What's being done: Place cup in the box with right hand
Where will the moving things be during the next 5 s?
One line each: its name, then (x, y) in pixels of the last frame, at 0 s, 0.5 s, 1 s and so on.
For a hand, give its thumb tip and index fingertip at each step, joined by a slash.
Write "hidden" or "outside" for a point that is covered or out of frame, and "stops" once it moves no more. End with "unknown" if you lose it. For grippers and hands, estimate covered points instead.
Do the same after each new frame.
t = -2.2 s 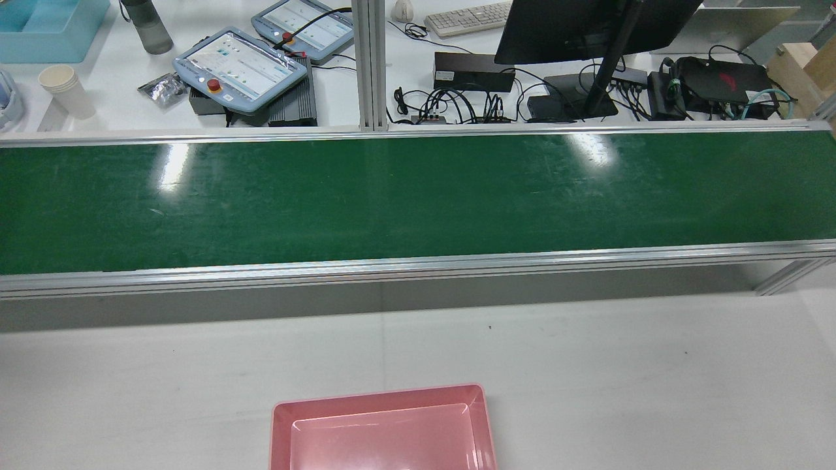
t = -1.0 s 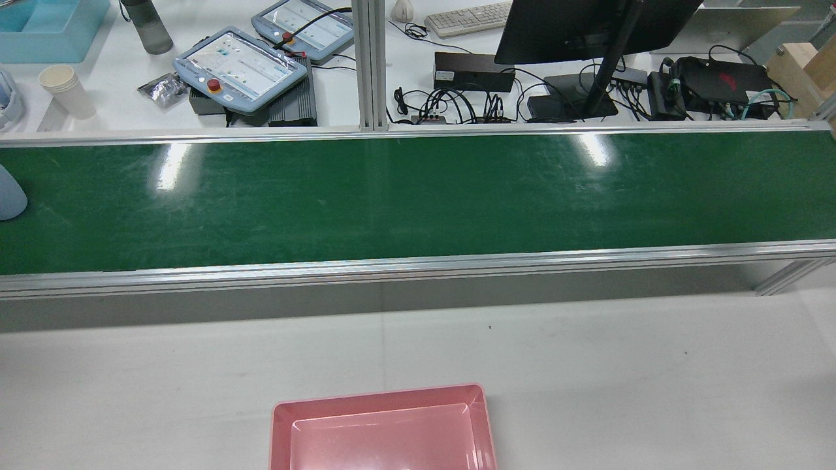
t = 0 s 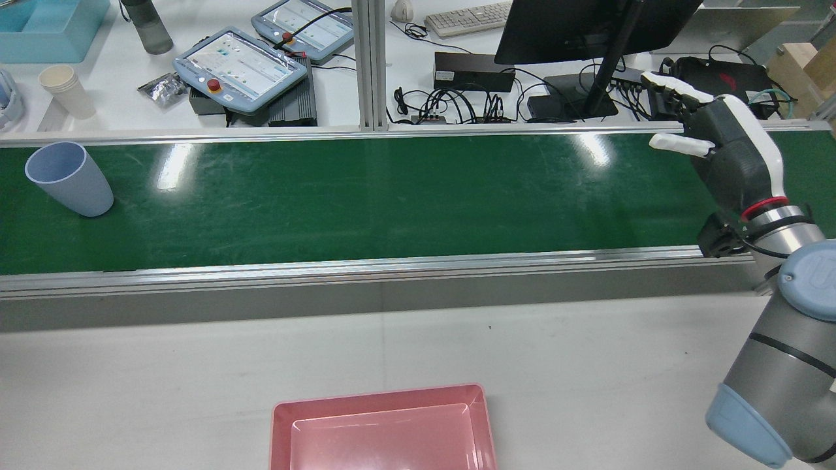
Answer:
light blue plastic cup: (69, 179) (113, 178) (157, 176) (200, 175) (247, 173) (290, 171) (333, 170) (376, 169) (419, 168) (461, 166) (502, 166)
white five-fingered robot hand: (650, 141)/(643, 76) (601, 155)/(597, 92) (580, 160)/(580, 101) (564, 164)/(568, 108) (555, 169)/(561, 111) (549, 178)/(556, 118) (543, 177)/(549, 118) (538, 176)/(543, 117) (527, 183)/(534, 123) (529, 183)/(534, 123) (533, 179)/(538, 121)

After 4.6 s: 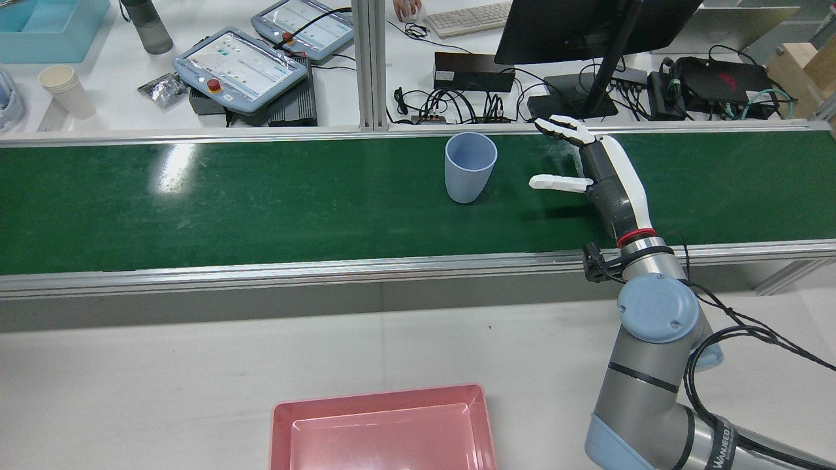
light blue plastic cup: (469, 166) (511, 166) (549, 165) (563, 157) (575, 150) (577, 152) (484, 248) (407, 341) (381, 383) (362, 418) (352, 440)
white five-fingered robot hand: (530, 181)/(536, 123) (534, 178)/(539, 120) (534, 179)/(539, 121) (541, 167)/(543, 117) (548, 155)/(547, 113) (544, 156)/(538, 117) (456, 256)/(442, 215) (380, 359)/(368, 309) (378, 409)/(346, 332) (387, 452)/(331, 344) (467, 394)/(400, 286)

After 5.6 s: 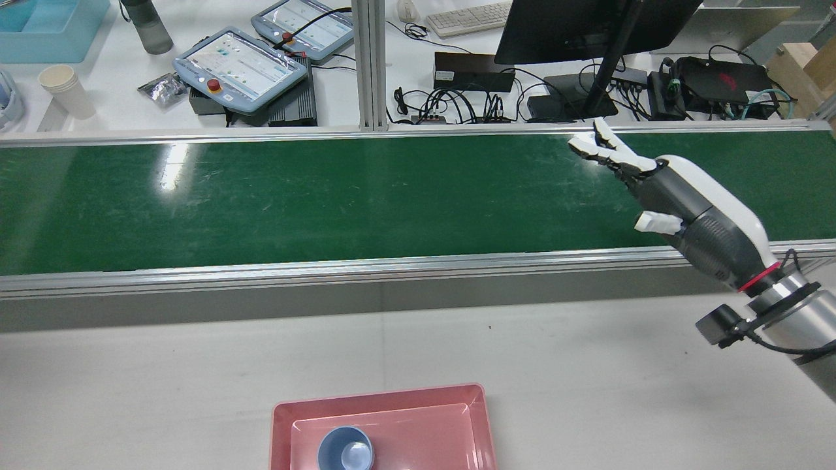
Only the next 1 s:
white five-fingered robot hand: (637, 225)/(570, 142) (787, 138)/(713, 89) outside

